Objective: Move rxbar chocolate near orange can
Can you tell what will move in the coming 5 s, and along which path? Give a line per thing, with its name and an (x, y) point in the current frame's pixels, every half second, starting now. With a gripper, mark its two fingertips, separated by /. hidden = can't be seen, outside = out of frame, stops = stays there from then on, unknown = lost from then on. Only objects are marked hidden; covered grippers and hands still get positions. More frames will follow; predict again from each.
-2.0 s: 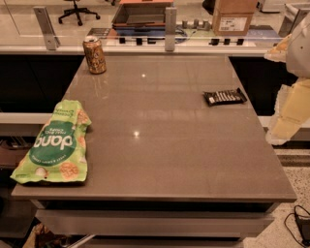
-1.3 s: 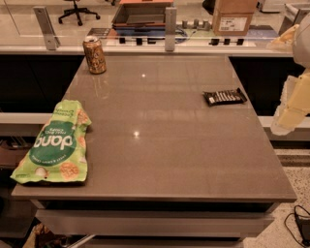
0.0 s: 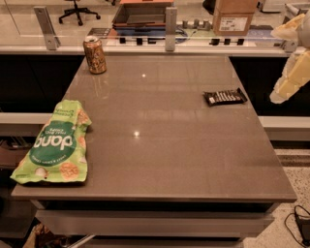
robot gripper: (272, 33)/(272, 100) (273, 39)/(274, 101) (275, 46)/(275, 103) (272, 49)/(273, 103) (269, 50)/(269, 102) (264, 51)/(264, 99) (261, 53)/(261, 98) (261, 58)/(261, 101) (257, 63)/(258, 105) (249, 67)/(252, 107) (244, 70)/(247, 109)

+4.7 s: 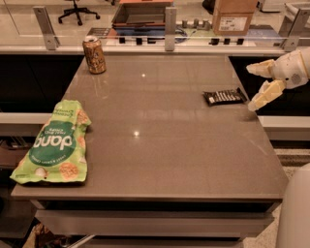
robot gripper: (247, 68)/(250, 108) (243, 71)/(246, 110) (239, 74)/(242, 112) (236, 77)/(239, 114) (234, 80)/(236, 112) (230, 82)/(231, 108) (227, 85)/(228, 103) (226, 86)/(227, 99) stops

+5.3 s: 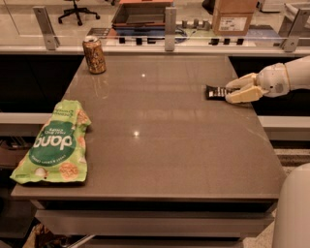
black chocolate rxbar: (225, 94) (226, 92) (227, 88) (227, 86) (227, 80) (218, 75) (210, 69) (195, 63) (180, 58) (164, 61) (152, 63)
robot gripper: (226, 86)/(227, 99) (228, 84)/(228, 97) (229, 80)/(229, 94) (230, 77)/(229, 92) (231, 71)/(229, 86) (223, 65)/(220, 80) (214, 59)/(212, 74) (200, 53)/(196, 69) (186, 46)/(180, 63) (169, 49)/(164, 66) (157, 52)/(153, 68)

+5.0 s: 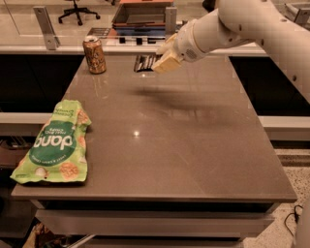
black chocolate rxbar: (152, 63) (140, 63) (129, 62) (122, 60) (118, 57) (112, 58) (103, 63) (98, 64) (95, 58) stops
robot gripper: (157, 52)/(153, 68) (145, 53)/(140, 69) (133, 51)/(128, 67) (124, 50)/(121, 66) (118, 47)/(116, 63) (113, 48)/(111, 65) (104, 53)/(104, 71) (100, 53)/(100, 71) (97, 48)/(97, 66) (95, 49)/(96, 66) (94, 47)/(94, 65)

